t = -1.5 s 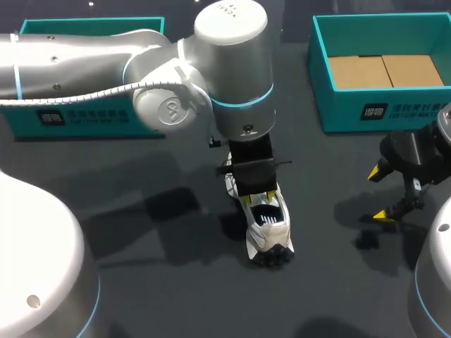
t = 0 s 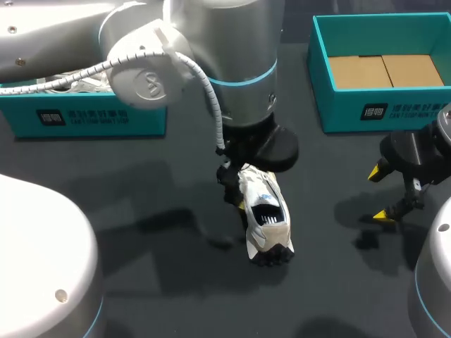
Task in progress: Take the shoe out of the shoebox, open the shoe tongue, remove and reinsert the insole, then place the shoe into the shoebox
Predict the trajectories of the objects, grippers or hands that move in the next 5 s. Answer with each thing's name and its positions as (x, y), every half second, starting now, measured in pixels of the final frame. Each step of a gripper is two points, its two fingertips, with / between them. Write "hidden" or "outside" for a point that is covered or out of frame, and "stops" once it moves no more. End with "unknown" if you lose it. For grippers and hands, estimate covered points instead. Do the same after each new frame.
beige and white sneaker: (259, 209) (259, 209) (259, 209) (259, 209) (259, 209) (259, 209) (255, 194) (247, 169) (240, 144) (225, 111) (214, 95)
robot's left gripper: (262, 174)/(240, 207) (254, 192)/(253, 233) (263, 208)/(268, 248) (268, 220)/(279, 259) (271, 230)/(280, 263) (271, 238)/(277, 260) (273, 245)/(278, 259) (272, 247)/(274, 254) (248, 197)/(249, 203) (225, 154)/(225, 160) (222, 154)/(222, 160)

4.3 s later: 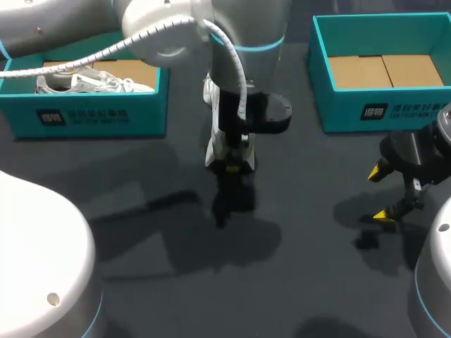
beige and white sneaker: (230, 115) (219, 104) (207, 80) (158, 42) (123, 19) (102, 12) (81, 4) (63, 3) (56, 2) (58, 2) (63, 2)
robot's left gripper: (232, 164)/(233, 170) (222, 153)/(223, 159) (209, 126)/(209, 132) (160, 78)/(161, 82) (116, 42)/(115, 46) (104, 27)/(103, 30) (78, 11)/(78, 15) (56, 7)/(55, 10) (26, 2)/(22, 5) (25, 6)/(19, 9) (11, 5)/(4, 7)

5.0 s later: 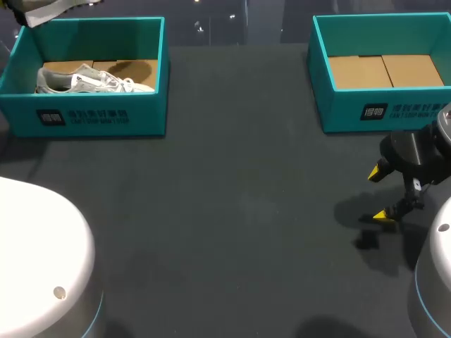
beige and white sneaker: (63, 2) (73, 7) (75, 12) (84, 30) (88, 40) (92, 44) (94, 48) (97, 52) (100, 56) (102, 58) (102, 59)
robot's left gripper: (11, 5)/(4, 7) (15, 10)/(8, 10) (19, 13)/(12, 13) (29, 32)/(23, 31) (34, 41)/(27, 40) (39, 44)/(33, 43) (43, 47)/(36, 47) (48, 52)/(42, 51) (50, 58)/(44, 56) (53, 61)/(47, 60) (59, 63)/(46, 61)

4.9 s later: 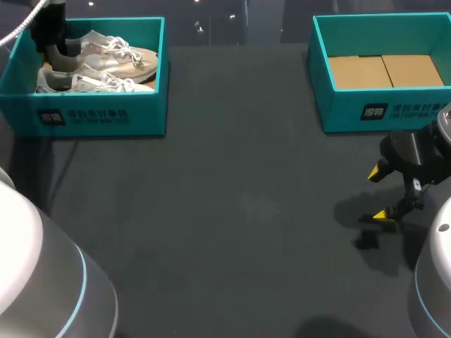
robot's left gripper: (56, 62)/(47, 61) (66, 56)/(41, 54) (65, 38)/(31, 37) (50, 38)/(14, 37) (49, 47)/(12, 46) (43, 59)/(7, 59) (48, 74)/(13, 75) (53, 79)/(18, 81) (56, 84)/(22, 85) (58, 91)/(33, 90) (56, 94)/(35, 93)

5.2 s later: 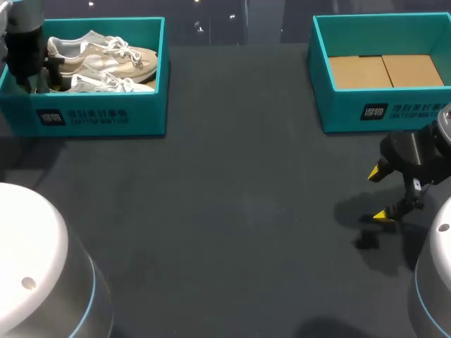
white sneaker with black logo: (96, 89) (97, 89) (93, 81) (87, 69) (79, 48) (72, 29) (70, 27) (77, 35) (108, 76) (149, 127) (170, 145)
robot's left gripper: (55, 93)/(32, 92) (53, 98)/(37, 97) (40, 95)/(33, 94) (31, 77)/(25, 77) (26, 57)/(19, 57) (8, 31)/(1, 31) (1, 24)/outside (2, 34)/outside (31, 75)/(23, 74) (71, 121)/(63, 120) (87, 134)/(79, 133)

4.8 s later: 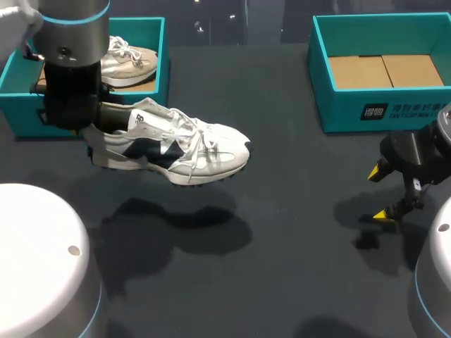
white sneaker with black logo: (168, 144) (171, 146) (215, 179) (240, 197) (257, 211) (263, 217) stops
robot's left gripper: (87, 134)/(79, 133) (88, 137)/(80, 137) (135, 164)/(127, 164) (167, 183)/(159, 182) (182, 198)/(175, 197) (195, 201)/(188, 200) (201, 205)/(194, 205) (199, 210)/(192, 209) (215, 207)/(186, 205) (208, 192)/(164, 199) (182, 180)/(141, 200)

